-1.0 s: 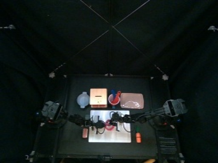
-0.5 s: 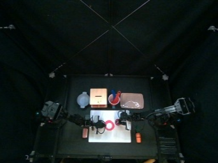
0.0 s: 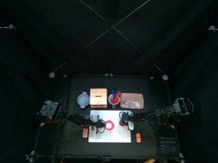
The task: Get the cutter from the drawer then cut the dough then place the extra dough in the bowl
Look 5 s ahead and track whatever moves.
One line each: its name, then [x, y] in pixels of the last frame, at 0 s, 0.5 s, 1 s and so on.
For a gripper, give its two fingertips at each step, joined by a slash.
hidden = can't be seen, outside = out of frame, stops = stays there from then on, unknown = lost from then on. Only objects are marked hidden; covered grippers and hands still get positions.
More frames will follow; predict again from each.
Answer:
pink dough ring: [109, 125] [109, 125] [109, 125] [109, 125] [109, 125] [109, 125] [109, 126] [108, 124] [101, 117] [93, 109] [85, 101]
robot's left gripper: [105, 123]/[104, 126] [105, 122]/[104, 126] [105, 122]/[105, 126] [107, 119]/[106, 126] [108, 117]/[107, 124] [108, 118]/[107, 125] [108, 120]/[107, 124] [108, 119]/[107, 124] [103, 111]/[102, 115] [92, 100]/[93, 104] [82, 95]/[84, 99]

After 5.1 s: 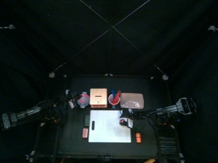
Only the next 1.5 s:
robot's left gripper: [82, 95]/[83, 99] [83, 96]/[84, 100] [83, 95]/[85, 101] [87, 98]/[89, 105]
robot's right gripper: [119, 124]/[120, 117] [116, 120]/[117, 113] [116, 120]/[117, 112] [115, 117]/[116, 109]

